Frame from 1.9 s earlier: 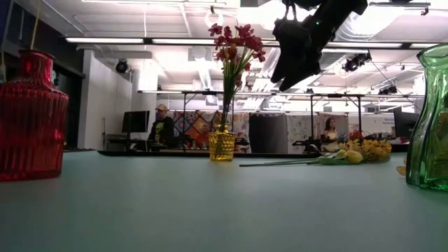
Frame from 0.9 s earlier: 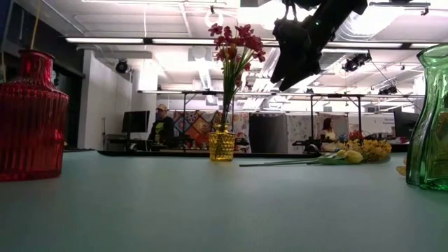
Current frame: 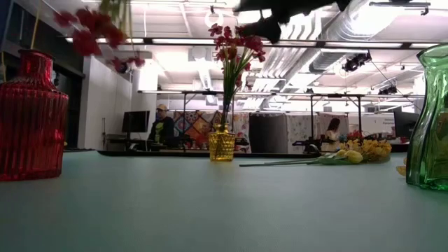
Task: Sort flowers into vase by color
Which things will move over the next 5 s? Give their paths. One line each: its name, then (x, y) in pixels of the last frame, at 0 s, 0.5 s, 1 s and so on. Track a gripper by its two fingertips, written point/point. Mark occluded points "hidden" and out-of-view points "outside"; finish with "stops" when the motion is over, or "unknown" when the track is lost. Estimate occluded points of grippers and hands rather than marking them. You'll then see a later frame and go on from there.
red flower bunch: (102, 29) (145, 26) (164, 31) (160, 30) (159, 29) (157, 27) (154, 19) (158, 10) (169, 4) (207, 9) (199, 28)
robot's left gripper: outside outside (207, 3)/(207, 3) (206, 6)/(206, 6) (206, 6)/(206, 6) (206, 7)/(206, 7) (208, 4)/(208, 3) outside outside outside outside
robot's right gripper: (234, 11)/(235, 30) outside (226, 14)/outside (219, 2)/outside (210, 4)/outside (207, 17)/outside (207, 9)/(207, 8) (218, 10)/(218, 10) (235, 19)/(235, 19) (240, 39)/(240, 39) (194, 48)/(194, 48)

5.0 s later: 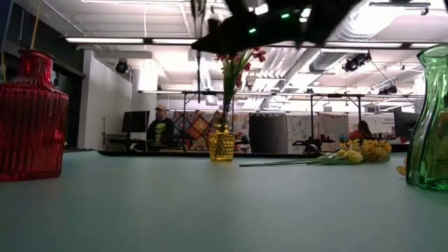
red flower bunch: (199, 28) (192, 34) (197, 45) (196, 39) (196, 38) (202, 48) (208, 59) (208, 65) (207, 70) stops
red flower bunch: (234, 67) (234, 69) (239, 73) (239, 72) (238, 71) (240, 76) (240, 81) (240, 78) (241, 73) stops
robot's left gripper: outside outside (124, 21)/(117, 8) (124, 21)/(117, 9) (124, 21)/(117, 9) (124, 21)/(118, 8) (124, 21)/(118, 8) (124, 22)/(118, 8) (124, 21)/(118, 8) (125, 20)/(119, 6) (125, 21)/(120, 5)
robot's right gripper: (194, 48)/(194, 48) (200, 73)/(200, 73) (209, 86)/(209, 86) (209, 82)/(209, 82) (208, 79)/(208, 79) (213, 91)/(213, 91) (216, 100)/(216, 100) (210, 100)/(219, 99) (207, 85)/(223, 84) (220, 74)/(233, 75) (275, 102)/(284, 101)

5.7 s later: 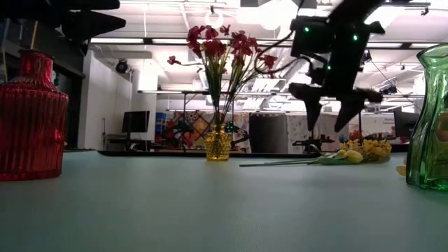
yellow tulip: (323, 160) (323, 160) (323, 160) (320, 123) (328, 63) (343, 8) hidden (433, 10) (430, 15) (426, 19) (425, 22)
robot's right gripper: (311, 129)/(335, 131) (302, 145)/(328, 152) (311, 162)/(329, 166) (333, 149)/(333, 149) (324, 64)/(324, 64) outside outside outside outside outside outside

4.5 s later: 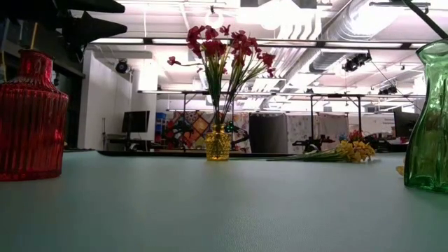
yellow tulip: (426, 19) (425, 22) (424, 25) (423, 38) (421, 40) stops
robot's left gripper: (127, 27)/(125, 11) (126, 27)/(124, 10) (126, 27)/(124, 10) (126, 26)/(123, 9) (126, 25)/(122, 8) (126, 26)/(122, 8) (124, 35)/(121, 19) (123, 36)/(119, 20) stops

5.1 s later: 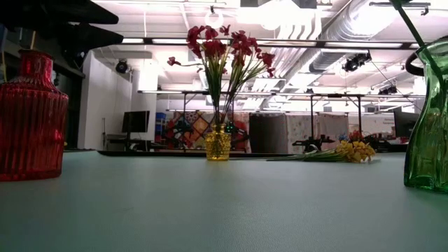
flower with thick leafy green stem: hidden hidden hidden hidden (392, 29) (416, 19) (431, 27) (436, 29) (428, 40) (424, 37) (416, 38)
robot's right gripper: outside outside outside outside outside outside outside outside outside (415, 14)/(425, 25) (380, 77)/(391, 74)

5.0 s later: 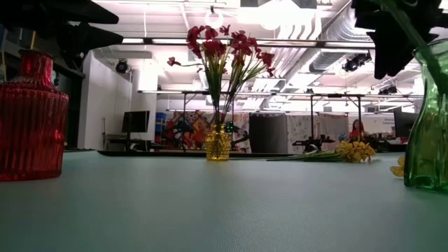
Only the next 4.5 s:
robot's right gripper: (380, 77)/(391, 74) (382, 46)/(389, 48) outside (323, 21)/(335, 21) (289, 86)/(299, 89) (297, 121)/(308, 126) (286, 137)/(296, 142) (285, 151)/(296, 155) (281, 143)/(292, 147) (284, 147)/(295, 151)

